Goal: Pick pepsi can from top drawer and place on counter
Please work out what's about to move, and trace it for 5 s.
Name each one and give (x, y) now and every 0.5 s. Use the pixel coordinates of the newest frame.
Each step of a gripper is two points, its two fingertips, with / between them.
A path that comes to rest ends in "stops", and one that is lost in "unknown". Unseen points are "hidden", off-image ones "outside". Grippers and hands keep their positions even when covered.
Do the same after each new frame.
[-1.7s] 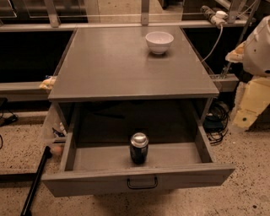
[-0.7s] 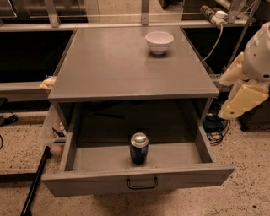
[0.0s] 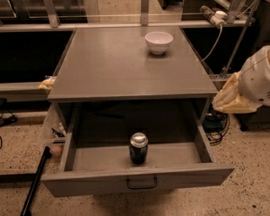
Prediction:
robot gripper with yellow fingers: (213, 103)/(214, 108) (200, 109)/(201, 114) (187, 116)/(188, 120) (177, 121)/(177, 125) (172, 124)/(173, 128) (167, 125)/(168, 131) (163, 123)/(163, 137) (162, 118)/(160, 149) (164, 112)/(160, 159) (161, 113)/(157, 158) (154, 123)/(152, 149)

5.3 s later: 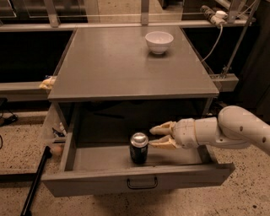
blue pepsi can: (139, 148) (137, 149) (137, 149) (137, 149) (136, 147) (137, 146) (138, 140) (137, 124) (132, 103) (128, 93) (126, 88)
robot gripper with yellow fingers: (150, 131)/(149, 143) (146, 129)/(144, 153) (142, 130)/(140, 158) (138, 131)/(136, 157) (139, 134)/(136, 153) (139, 133)/(136, 152) (140, 127)/(138, 148) (138, 110)/(137, 133) (132, 87)/(132, 113) (127, 78)/(129, 106) (124, 73)/(129, 101)

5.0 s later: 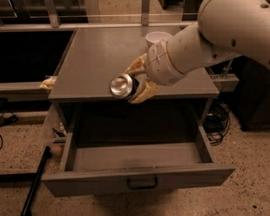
blue pepsi can: (126, 88) (132, 72) (139, 54) (139, 51) (142, 52) (149, 49) (149, 40) (146, 38) (147, 41) (148, 46) (162, 48)
robot gripper with yellow fingers: (124, 73)/(129, 101) (127, 58)/(137, 84) (131, 41)/(146, 65) (132, 39)/(147, 62) (134, 40)/(151, 62) (143, 42)/(152, 55) (153, 37)/(140, 40) (150, 38)/(136, 40) (151, 41)/(137, 44) (153, 46)/(139, 49) (167, 50)/(153, 51)

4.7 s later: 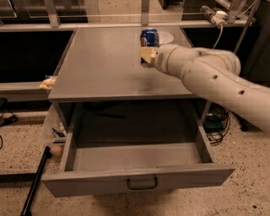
blue pepsi can: (150, 48) (168, 47) (171, 48) (168, 48) (164, 49) (162, 48) (163, 48) (166, 49) (167, 52) stops
robot gripper with yellow fingers: (155, 49)/(141, 51) (174, 51)/(159, 51) (178, 51)/(163, 52) (176, 51)/(160, 52) (173, 51)/(157, 53) (172, 50)/(154, 54) (174, 49)/(155, 55) (176, 49)/(158, 56) (177, 52)/(159, 60) stops

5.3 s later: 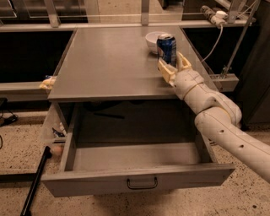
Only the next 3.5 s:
blue pepsi can: (167, 52) (170, 55) (175, 59) (176, 62) (177, 67) (176, 71) (176, 71) (174, 72)
robot gripper with yellow fingers: (178, 53)/(159, 60) (181, 55)/(162, 63) (186, 59)/(167, 68) (188, 63)/(168, 71) (187, 68)/(168, 76) (186, 72)/(168, 79) (186, 72)/(168, 79) (184, 73)/(163, 82)

